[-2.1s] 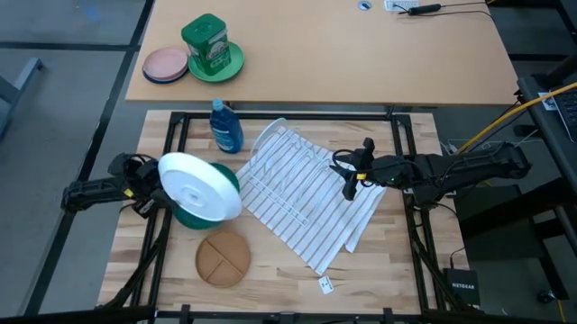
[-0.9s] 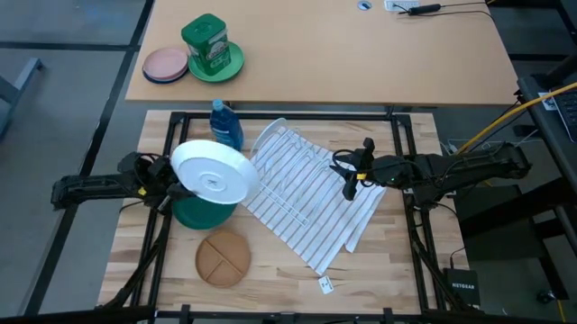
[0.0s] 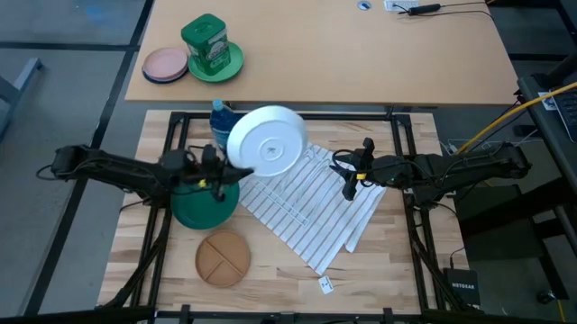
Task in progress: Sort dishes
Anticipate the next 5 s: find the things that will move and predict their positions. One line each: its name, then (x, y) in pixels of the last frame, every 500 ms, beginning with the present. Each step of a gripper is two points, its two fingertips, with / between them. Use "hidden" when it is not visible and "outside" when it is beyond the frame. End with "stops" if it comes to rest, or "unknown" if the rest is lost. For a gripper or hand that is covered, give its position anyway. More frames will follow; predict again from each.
large white plate: (267, 141) (273, 129) (275, 139) (279, 148) (283, 155) (286, 157) stops
robot's left gripper: (254, 167)/(253, 169) (266, 156)/(266, 158) (267, 162)/(267, 164) (272, 169)/(272, 171) (274, 175)/(274, 177) (273, 172)/(276, 177) (273, 170)/(275, 176) (268, 166)/(269, 172) (246, 197)/(247, 203) (232, 210)/(235, 214) (232, 216)/(235, 220)

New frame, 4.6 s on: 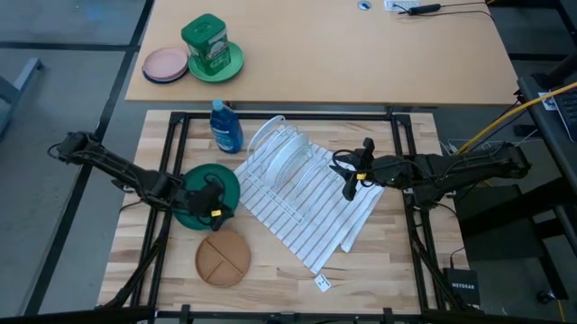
robot's left gripper: (232, 211)/(235, 215) (232, 216)/(234, 221) (228, 216)/(231, 220) (230, 218)/(230, 219) (231, 222)/(231, 222) (231, 223)/(231, 223) (230, 222)/(232, 227) (223, 218)/(226, 225) (223, 220)/(225, 226) (224, 221)/(226, 226) (228, 224)/(228, 225)

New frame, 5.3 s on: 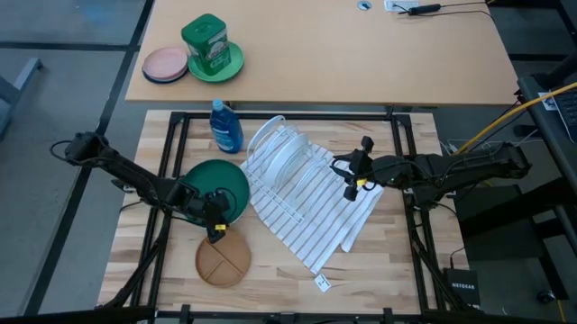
dark green plate: (215, 193) (219, 198) (222, 203) (223, 205) (223, 207) (223, 208) (224, 208) (225, 210) (225, 209) (229, 208) (233, 206)
robot's left gripper: (228, 225)/(229, 225) (229, 230)/(229, 230) (231, 236)/(231, 236) (230, 238)/(230, 238) (230, 239)/(230, 239) (230, 239)/(230, 239) (231, 240)/(231, 240) (233, 240)/(233, 240) (233, 241)/(233, 241) (233, 241)/(233, 241) (232, 240)/(230, 247)
robot's right gripper: (330, 166)/(333, 157) (330, 166)/(333, 158) (306, 199)/(306, 189) (275, 223)/(272, 214) (258, 231)/(254, 223) (253, 228)/(248, 221) (255, 227)/(251, 220) (254, 228)/(250, 221) (254, 230)/(251, 225) (254, 233)/(253, 233) (252, 233)/(252, 233)

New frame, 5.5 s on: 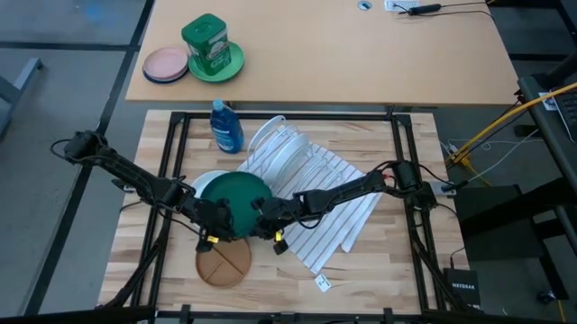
dark green plate: (236, 205) (237, 206) (238, 206) (237, 211) (233, 216) (242, 209) (240, 159) (247, 142) (258, 134) (267, 143) (270, 145)
robot's left gripper: (234, 233)/(231, 240) (232, 236)/(232, 237) (231, 239)/(231, 239) (231, 243)/(231, 243) (221, 233)/(221, 233) (223, 216)/(223, 216) (211, 182)/(211, 182) (218, 154)/(218, 154) (243, 144)/(243, 144) (263, 144)/(263, 144) (265, 141)/(265, 143)
robot's right gripper: (250, 236)/(250, 236) (249, 234)/(249, 234) (246, 238)/(241, 228) (237, 229)/(233, 217) (237, 214)/(233, 201) (276, 167)/(274, 153) (303, 163)/(300, 150) (310, 159)/(307, 147) (304, 164)/(301, 154) stops

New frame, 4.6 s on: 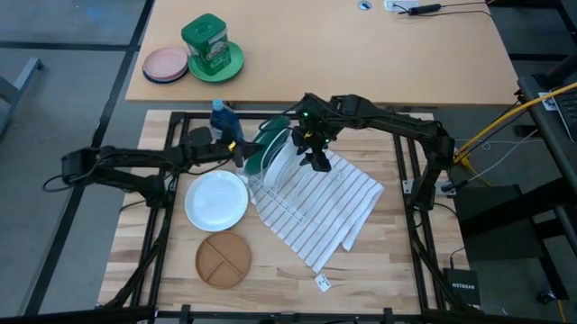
small white plate: (216, 200) (216, 200) (216, 200) (216, 200) (216, 200) (216, 200) (216, 200) (220, 196) (222, 193) (222, 190) (221, 187)
robot's left gripper: (264, 145)/(264, 145) (265, 140)/(266, 142) (256, 133)/(256, 139) (244, 199)/(241, 205) (214, 226)/(213, 232) (195, 226)/(194, 233) (197, 220)/(195, 228) (202, 214)/(200, 222) (207, 208)/(206, 215) (208, 209)/(207, 216) (212, 210)/(212, 211)
robot's right gripper: (300, 165)/(298, 155) (300, 164)/(298, 155) (307, 160)/(305, 150) (316, 192)/(315, 180) (303, 226)/(301, 215) (288, 234)/(287, 222) stops

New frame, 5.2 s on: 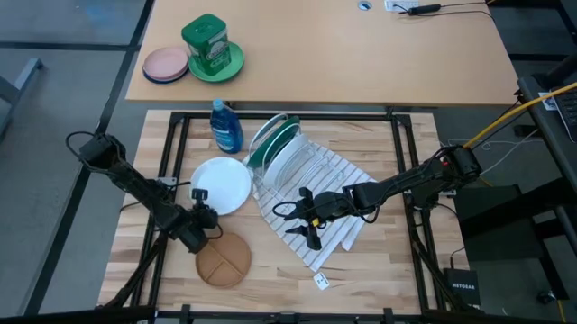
small white plate: (221, 185) (220, 194) (224, 205) (229, 211) (238, 213) (257, 192) (276, 172) (284, 168) (289, 168) (295, 168) (298, 173)
robot's left gripper: (214, 213)/(214, 214) (217, 220)/(217, 220) (222, 226)/(222, 226) (218, 223)/(218, 223) (223, 223)/(223, 223) (241, 199)/(241, 199) (266, 179)/(266, 179) (278, 164)/(278, 164) (290, 165)/(290, 165) (291, 164)/(292, 166) (291, 158)/(293, 162)
robot's right gripper: (286, 231)/(285, 220) (284, 231)/(282, 220) (284, 232)/(282, 220) (286, 233)/(283, 221) (297, 229)/(294, 217) (313, 227)/(310, 216) stops

